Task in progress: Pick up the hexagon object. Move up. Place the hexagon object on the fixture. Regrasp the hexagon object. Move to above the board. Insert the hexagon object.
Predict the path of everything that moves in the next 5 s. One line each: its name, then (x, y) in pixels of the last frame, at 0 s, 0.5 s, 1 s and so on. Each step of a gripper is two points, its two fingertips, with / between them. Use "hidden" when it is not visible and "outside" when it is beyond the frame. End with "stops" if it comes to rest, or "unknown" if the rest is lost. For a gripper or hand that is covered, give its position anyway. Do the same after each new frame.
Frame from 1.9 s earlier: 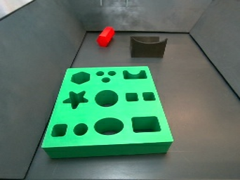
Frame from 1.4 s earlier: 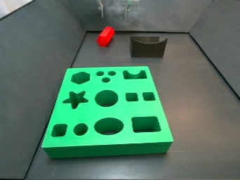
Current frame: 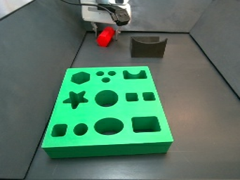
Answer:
red hexagonal peg: (106, 36) (105, 37) (104, 37) (103, 31) (103, 22) (106, 14) (109, 6) (112, 0) hidden hidden (146, 0)
gripper: (116, 39)/(99, 37) (112, 38)/(104, 37) (111, 39)/(103, 38) (111, 33)/(103, 32) (111, 24)/(102, 23) (110, 9)/(102, 9) outside outside outside outside (150, 1)/(139, 2)

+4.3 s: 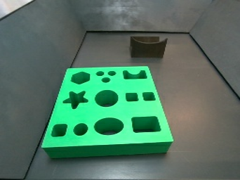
red hexagonal peg: hidden (143, 0) (151, 0) (151, 7) (151, 20) (150, 33) (149, 37) stops
gripper: outside (146, 0)/(135, 1) (155, 2)/(144, 2) (155, 10)/(144, 9) (152, 31)/(143, 31) (152, 46)/(143, 45) (158, 46)/(138, 45) (161, 32)/(139, 32) (165, 18)/(141, 17) (171, 2)/outside (171, 2)/outside

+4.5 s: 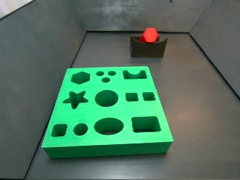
red hexagonal peg: (149, 37) (149, 37) (149, 37) (149, 37) (149, 37) (149, 37) (149, 37) (149, 37) (149, 37) (149, 37) (150, 26)
gripper: (171, 2)/outside (171, 2)/outside (170, 1)/outside outside outside outside (160, 19)/(137, 18) (158, 34)/(136, 34) (158, 40)/(137, 40) (153, 40)/(143, 40) (156, 27)/(146, 27)

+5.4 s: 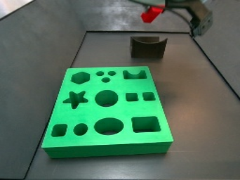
red hexagonal peg: (153, 13) (154, 0) hidden hidden hidden hidden hidden hidden hidden (107, 7) (100, 19)
gripper: (159, 13)/(148, 13) outside outside outside outside outside outside outside outside outside (108, 16)/(93, 11)

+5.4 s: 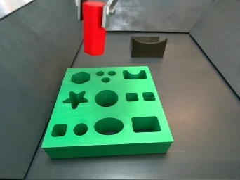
red hexagonal peg: (94, 29) (89, 38) (83, 48) (78, 56) (76, 59) (74, 59) (72, 60) (73, 61) (75, 61) stops
gripper: (103, 25)/(89, 21) (95, 38)/(80, 34) (89, 48)/(74, 44) (86, 54)/(71, 51) (85, 56)/(70, 54) (81, 57)/(66, 55) (80, 58)/(65, 55) (81, 59)/(66, 56) (82, 58)/(68, 56) stops

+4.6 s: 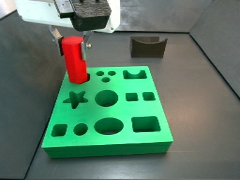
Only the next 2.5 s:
red hexagonal peg: (75, 60) (76, 60) (76, 60) (76, 61) (75, 65) (74, 68)
green shape-sorting board: (107, 110) (107, 110) (107, 110) (106, 109) (104, 108) (102, 107)
gripper: (83, 58)/(69, 56) (83, 57)/(69, 55) (84, 58)/(70, 55) (83, 58)/(69, 56) (82, 64)/(68, 61) (81, 66)/(68, 64)

